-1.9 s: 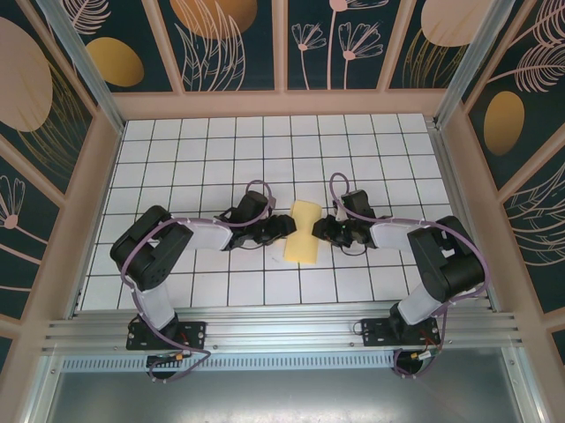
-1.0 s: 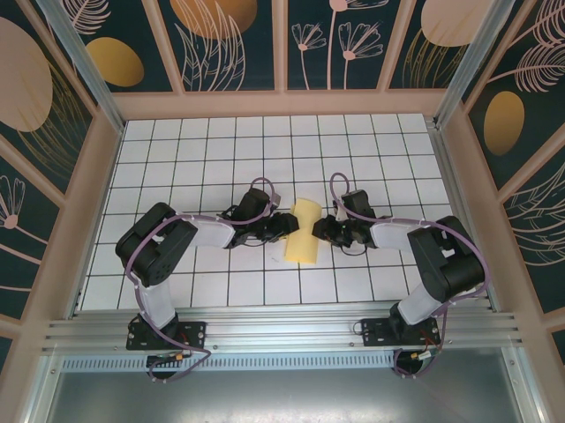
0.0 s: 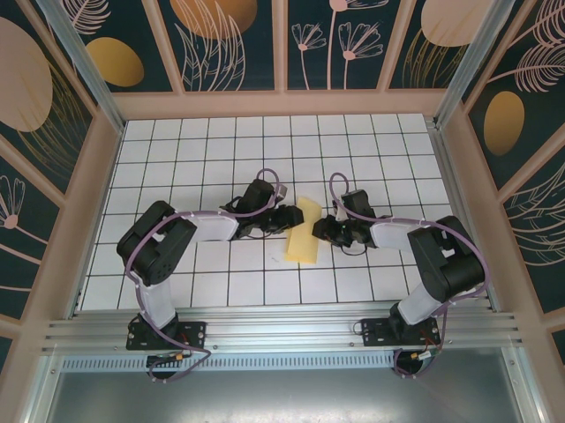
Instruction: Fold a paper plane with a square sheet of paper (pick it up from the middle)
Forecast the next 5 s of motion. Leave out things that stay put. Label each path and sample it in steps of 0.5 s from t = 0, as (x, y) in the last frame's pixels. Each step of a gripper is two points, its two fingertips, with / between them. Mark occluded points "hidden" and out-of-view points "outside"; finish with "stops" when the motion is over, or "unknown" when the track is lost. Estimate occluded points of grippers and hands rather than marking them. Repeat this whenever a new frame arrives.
robot's left gripper: (297, 223)/(304, 220) (298, 225)/(298, 225) (297, 226)/(297, 226) (297, 227)/(297, 227) (296, 227)/(297, 227) (280, 218)/(290, 213) (278, 239)/(280, 238) (286, 246)/(288, 245) (292, 251)/(292, 251) stops
robot's right gripper: (314, 233)/(320, 236) (316, 223)/(325, 226) (290, 255)/(304, 247) (288, 252)/(301, 245) (297, 249)/(297, 249) (298, 241)/(298, 241) (302, 245)/(302, 245) (304, 246)/(305, 246) (305, 246)/(306, 246) (309, 240)/(310, 240) (314, 235)/(315, 235)

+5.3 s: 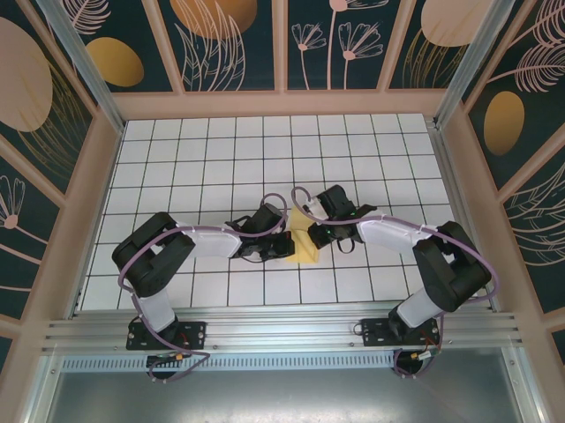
robot's left gripper: (292, 251)/(292, 251) (292, 251)/(292, 251) (292, 251)/(292, 251) (292, 251)/(292, 251) (293, 251)/(293, 251) (293, 251)/(293, 251) (293, 250)/(293, 250) (293, 250)/(293, 250) (293, 250)/(293, 250) (292, 250)/(293, 250) (299, 229)/(301, 228)

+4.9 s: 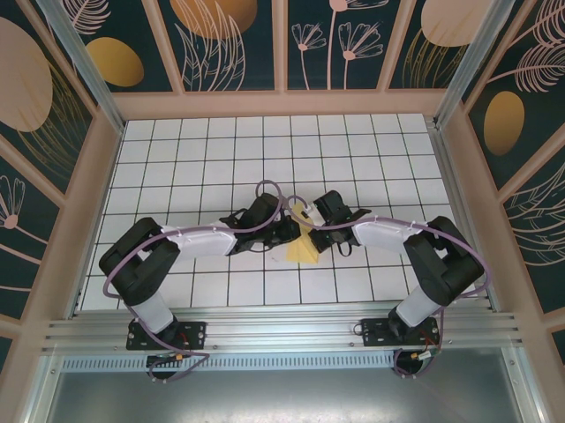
robot's right gripper: (315, 237)/(316, 236) (315, 237)/(316, 237) (316, 237)/(316, 236) (313, 228)/(322, 224) (314, 240)/(323, 241) (312, 241)/(319, 242) stops

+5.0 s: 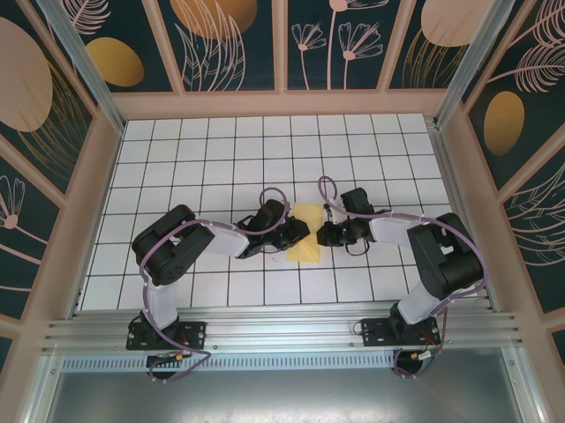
robot's right gripper: (318, 240)/(319, 240) (317, 237)/(318, 237) (316, 238)/(318, 238) (317, 238)/(318, 238) (318, 240)/(319, 240) (317, 239)/(321, 239) (316, 241)/(317, 241) (311, 251)/(312, 251) (314, 253)/(315, 253) (316, 254)/(317, 254) (319, 259)/(320, 259)

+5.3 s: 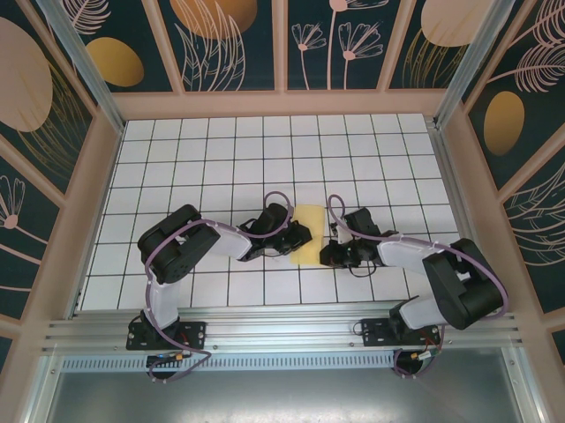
robot's left gripper: (309, 238)/(311, 237) (309, 239)/(311, 237) (310, 238)/(312, 237) (310, 237)/(314, 235) (311, 237)/(314, 235) (314, 245)/(317, 243) (313, 243)/(316, 241) (309, 238)/(313, 236) (302, 233)/(307, 230) (290, 223)/(296, 220) (310, 226)/(312, 225)

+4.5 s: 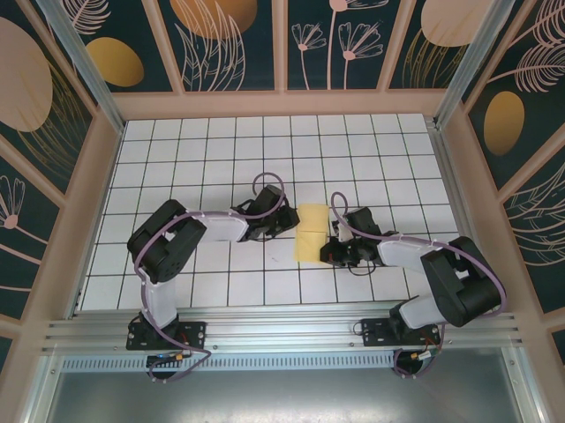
robot's left gripper: (290, 223)/(296, 220) (310, 227)/(312, 226) (309, 236)/(311, 236) (309, 236)/(311, 235) (309, 235)/(311, 235) (312, 231)/(316, 229) (315, 238)/(316, 237) stops
robot's right gripper: (320, 258)/(321, 258) (320, 258)/(321, 258) (321, 259)/(322, 259) (314, 249)/(315, 249) (316, 252)/(317, 252) (316, 253)/(317, 253) (316, 253)/(317, 253) (317, 253)/(318, 253) (321, 258)/(323, 258) (326, 261)/(327, 262) (331, 252)/(337, 255)

